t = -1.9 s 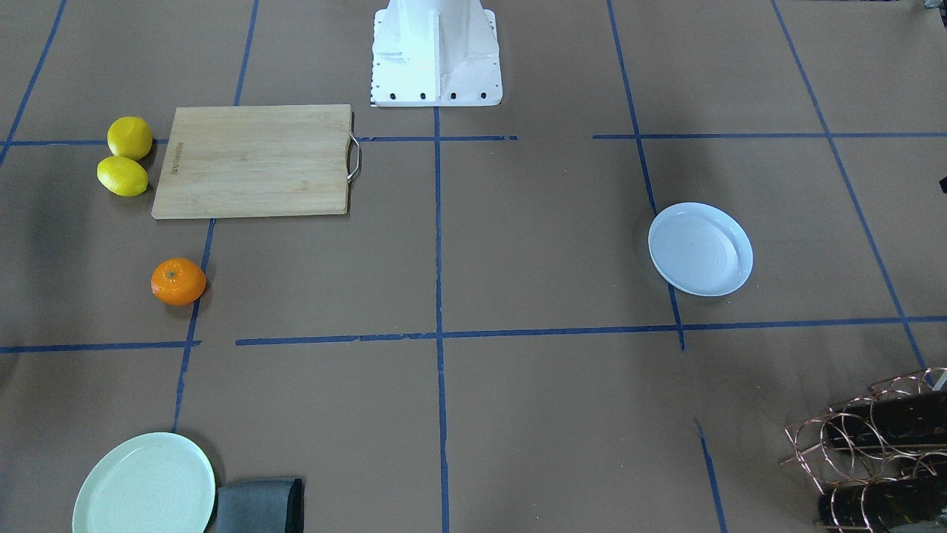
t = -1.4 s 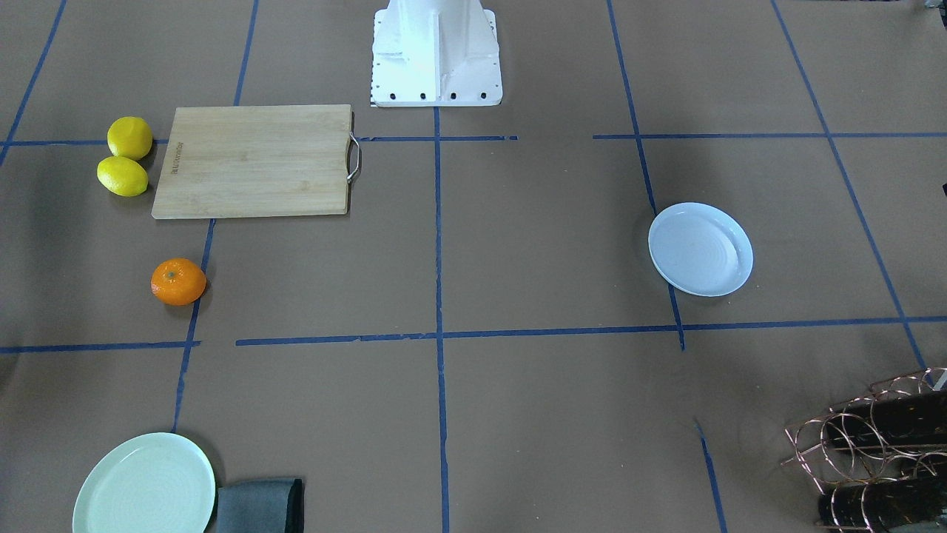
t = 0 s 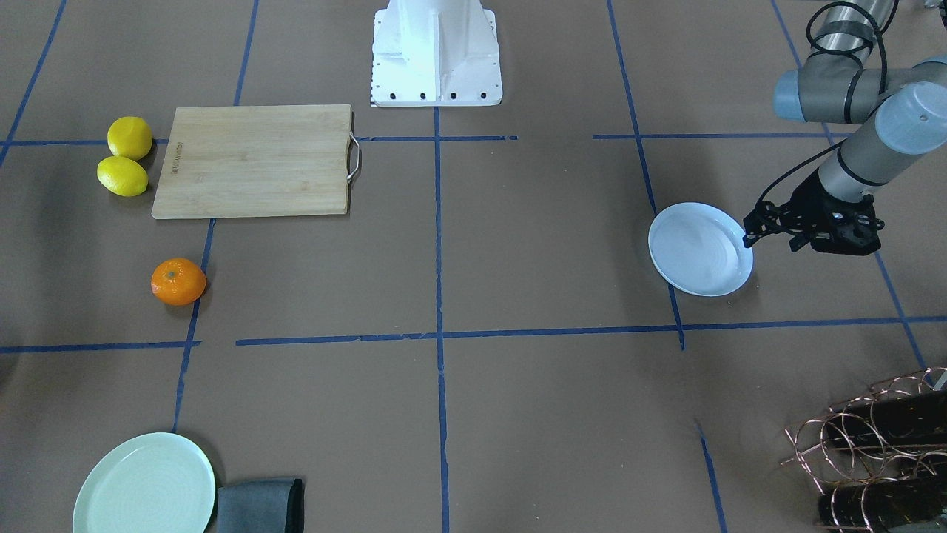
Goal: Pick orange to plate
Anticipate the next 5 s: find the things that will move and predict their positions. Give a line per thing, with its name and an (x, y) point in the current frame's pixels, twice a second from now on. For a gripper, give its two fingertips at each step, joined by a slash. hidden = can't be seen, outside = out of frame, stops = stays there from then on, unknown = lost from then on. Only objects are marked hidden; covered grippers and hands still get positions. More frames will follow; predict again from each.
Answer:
pale blue plate: (700, 249) (685, 248) (669, 246) (610, 240) (508, 236) (435, 240) stops
robot's left gripper: (789, 248)/(746, 244) (766, 259)/(728, 255) (741, 260)/(733, 259) (676, 242)/(674, 242) (523, 228)/(521, 228) (486, 234)/(484, 234) (491, 239)/(465, 238) (500, 238)/(456, 235) stops
robot's right gripper: outside outside outside outside outside outside (34, 215)/outside (146, 238)/(89, 245) (194, 247)/(138, 251) (199, 265)/(143, 268) (205, 278)/(148, 280)

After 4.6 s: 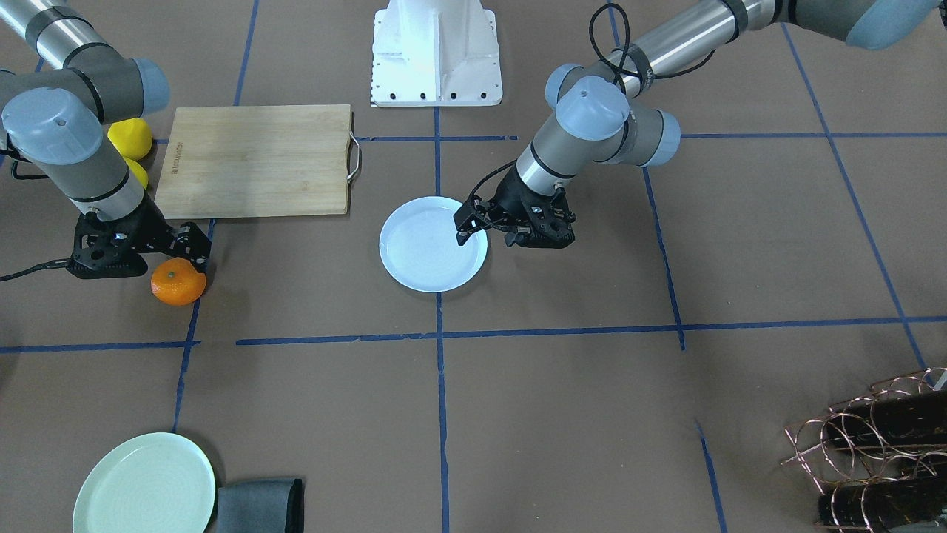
orange: (178, 281) (181, 279) (185, 277) (201, 273) (327, 247) (412, 234) (425, 240) (431, 242) stops
robot's left gripper: (504, 243)/(460, 241) (504, 244)/(460, 241) (505, 244)/(460, 241) (505, 233)/(460, 229) (524, 200)/(481, 188) (552, 197)/(510, 185) (594, 204)/(553, 194) (618, 213)/(577, 203) (720, 233)/(672, 218) (897, 226)/(839, 207) outside
robot's right gripper: (201, 270)/(144, 273) (204, 279)/(148, 281) (204, 281)/(151, 283) (223, 273)/(178, 276) (375, 239)/(333, 242) (437, 234)/(396, 236) (448, 239)/(408, 242) (419, 222)/(369, 227) (234, 248)/(177, 255) outside outside

